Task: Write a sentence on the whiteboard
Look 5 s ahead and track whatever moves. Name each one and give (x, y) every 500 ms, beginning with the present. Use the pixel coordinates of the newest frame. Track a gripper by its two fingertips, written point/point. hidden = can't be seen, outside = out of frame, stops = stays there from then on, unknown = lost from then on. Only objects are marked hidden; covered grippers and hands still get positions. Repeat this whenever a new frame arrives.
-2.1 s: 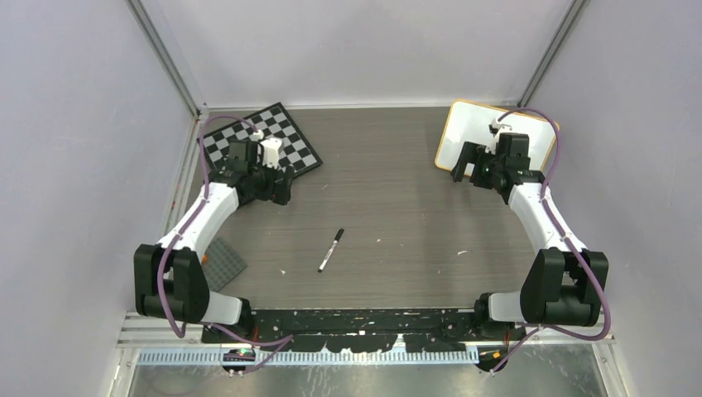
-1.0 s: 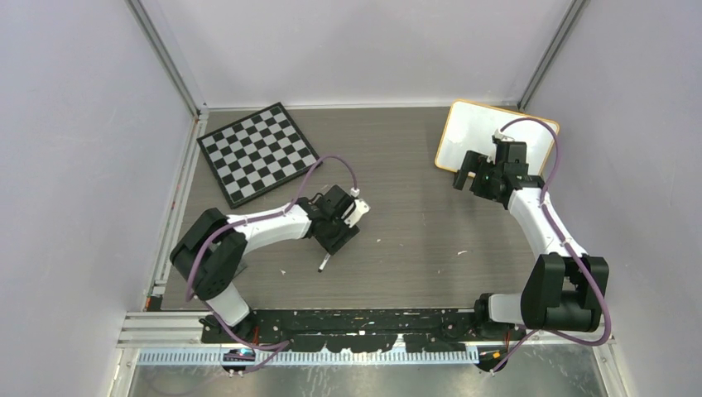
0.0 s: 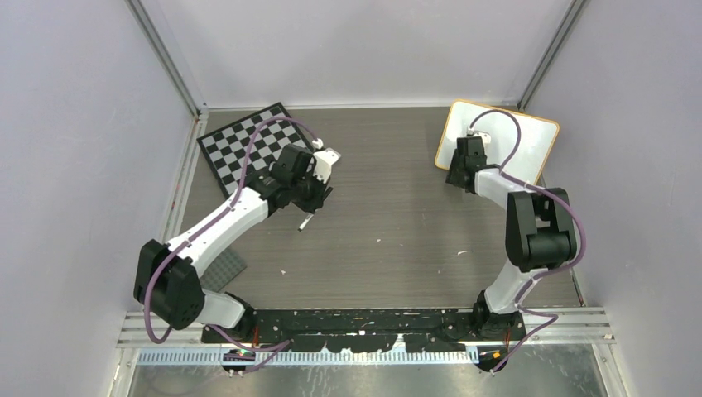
white marker pen: (313, 213) (310, 215) (308, 214) (306, 213) (296, 207) (289, 200) (286, 193) (289, 173) (311, 160) (329, 160) (340, 188)
black marker cap: hidden hidden hidden (319, 193) (306, 187) (296, 181) (293, 174) (292, 150) (311, 136) (326, 136) (331, 167)
yellow-framed whiteboard: (497, 143) (497, 143) (494, 145) (486, 150) (440, 169) (403, 185) (381, 197) (370, 204) stops
robot's left gripper: (319, 202)/(320, 203) (315, 203)/(316, 204) (314, 204)/(315, 205) (310, 203)/(311, 204) (298, 197)/(300, 198) (290, 190)/(291, 191) (288, 186)/(290, 186) (291, 160)/(292, 160) (318, 142)/(319, 142) (325, 140)/(326, 140) (308, 153)/(324, 160)
robot's right gripper: (455, 179)/(469, 182) (457, 167)/(466, 169) (458, 169)/(463, 170) (449, 177)/(453, 178) (411, 198)/(415, 197) (381, 226)/(385, 224) (358, 252)/(369, 243) (339, 249)/(350, 231) (322, 178)/(340, 171) (317, 171)/(318, 171) (343, 201)/(345, 200)

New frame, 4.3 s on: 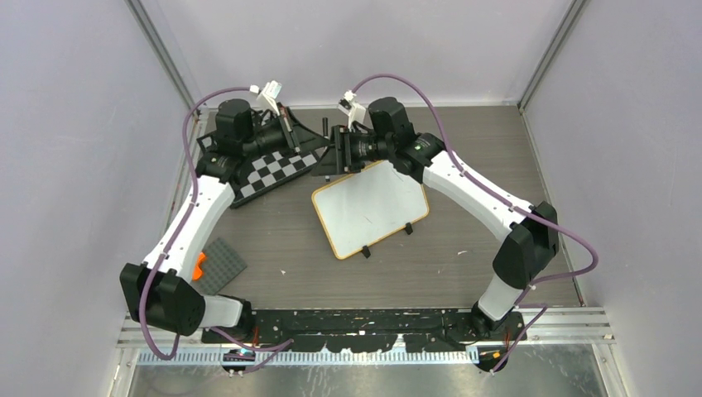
white marker pen: (326, 151) (337, 179) (348, 207) (348, 222) (348, 222) (346, 191) (343, 147) (342, 126) (340, 124) (341, 127) (343, 131)
black marker cap: (325, 126) (330, 158) (335, 189) (331, 205) (331, 206) (327, 181) (320, 144) (316, 127) (314, 125) (315, 129) (317, 132)
robot's left gripper: (326, 141)/(327, 140) (308, 150)/(326, 149) (311, 167)/(319, 189) (334, 196)/(334, 215) (338, 205)/(338, 207) (329, 167)/(330, 167) (318, 120)/(318, 119) (316, 119)/(316, 118) (315, 118)/(315, 117) (318, 131)/(319, 128) (320, 135)/(320, 134)
robot's right gripper: (313, 173)/(322, 172) (332, 185)/(333, 185) (357, 232)/(358, 230) (355, 248)/(355, 246) (354, 246)/(355, 243) (355, 198)/(364, 188) (339, 138)/(347, 141) (330, 126)/(335, 131) (331, 122)/(332, 124) (335, 127)/(336, 129) (334, 131)/(335, 132)

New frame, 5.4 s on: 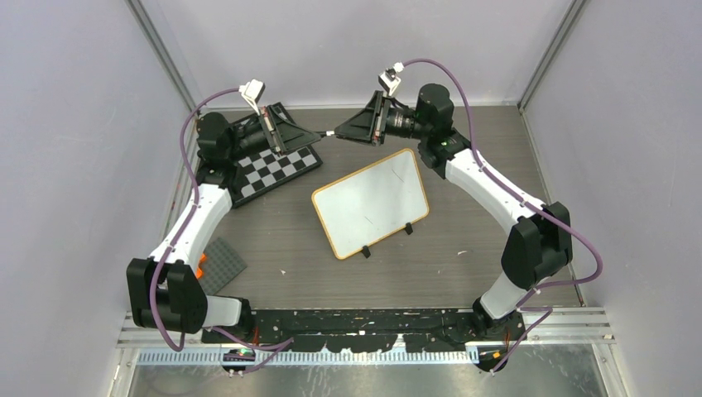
white marker pen: (344, 133) (346, 134) (347, 136) (346, 140) (345, 147) (345, 149) (356, 143) (382, 122) (360, 137) (353, 143) (352, 145)
black marker cap: (318, 134) (319, 135) (320, 137) (320, 140) (319, 148) (319, 150) (330, 143) (356, 122) (334, 139) (327, 145) (327, 148)
robot's left gripper: (320, 136)/(320, 135) (321, 138)/(321, 137) (322, 140)/(322, 139) (322, 142)/(323, 139) (322, 141)/(322, 138) (322, 145)/(323, 144) (322, 145)/(322, 144) (292, 150)/(293, 146) (326, 150)/(326, 148) stops
robot's right gripper: (334, 132)/(336, 135) (335, 135)/(336, 137) (336, 137)/(337, 139) (336, 145)/(337, 146) (335, 151)/(336, 152) (337, 150)/(338, 152) (343, 148)/(344, 150) (381, 120)/(382, 121) (351, 141)/(352, 142) (346, 146)/(346, 147) (345, 147)/(346, 148)

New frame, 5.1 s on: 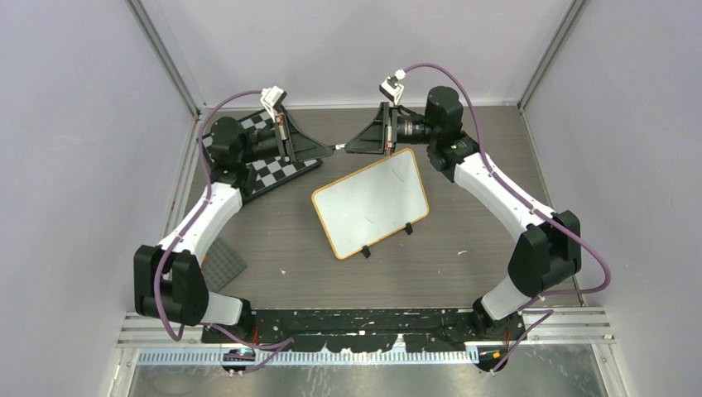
white marker pen: (352, 146) (378, 138) (384, 162) (381, 198) (384, 202) (387, 204) (378, 195) (372, 189) (376, 195) (379, 196) (372, 196)
black marker cap: (327, 148) (306, 146) hidden hidden hidden (278, 225) stops
robot's left gripper: (331, 150)/(331, 150) (298, 151)/(298, 150) (279, 191)/(282, 192) (276, 223)/(278, 225) (274, 226)/(283, 232) (274, 199)/(294, 211) (289, 183)/(303, 188) (314, 175)/(323, 178) (347, 180)/(349, 181) (355, 182)/(356, 182) (345, 174)/(352, 177)
robot's right gripper: (347, 147)/(348, 148) (383, 122)/(383, 124) (387, 151)/(388, 151) (379, 200)/(381, 198) (377, 207)/(379, 205) (383, 207)/(386, 205) (371, 194)/(374, 192) (363, 191)/(366, 188) (370, 197)/(372, 195) (374, 200)/(376, 197) (369, 196)/(372, 193)

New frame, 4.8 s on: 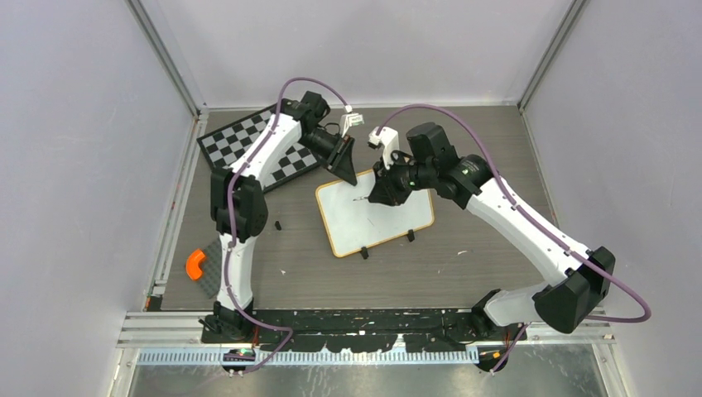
white marker pen: (377, 196) (366, 195) (356, 193) (355, 190) (354, 188) (353, 191) (353, 194) (354, 195) (361, 192) (363, 194) (358, 204)
robot's left gripper: (356, 182)/(358, 183) (321, 171)/(329, 172) (317, 181)/(324, 181) (328, 175)/(336, 199) (339, 190)/(340, 199) (338, 199)/(338, 201) (339, 204)/(339, 206) (338, 204)/(338, 206) (336, 194)/(338, 215) (311, 173)/(320, 180) (320, 177)/(326, 179)
robot's right gripper: (370, 198)/(373, 195) (363, 187)/(365, 185) (349, 194)/(352, 191) (345, 190)/(348, 189) (340, 193)/(342, 192) (338, 196)/(343, 195) (340, 201)/(344, 201) (339, 204)/(344, 203) (344, 202)/(346, 201) (367, 196)/(369, 194) (355, 211)/(357, 207)

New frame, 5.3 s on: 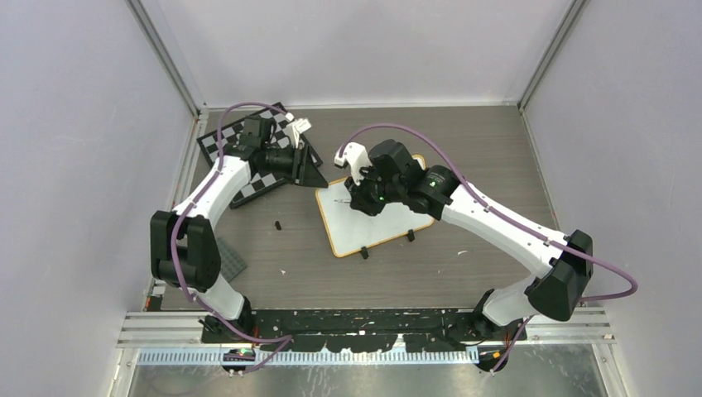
robot's right gripper: (353, 205)/(355, 201) (349, 204)/(351, 200) (342, 200)/(345, 196) (341, 200)/(344, 196) (339, 199)/(342, 196) (340, 203)/(342, 199) (341, 211)/(344, 207) (339, 208)/(342, 204) (341, 205)/(344, 201) stops

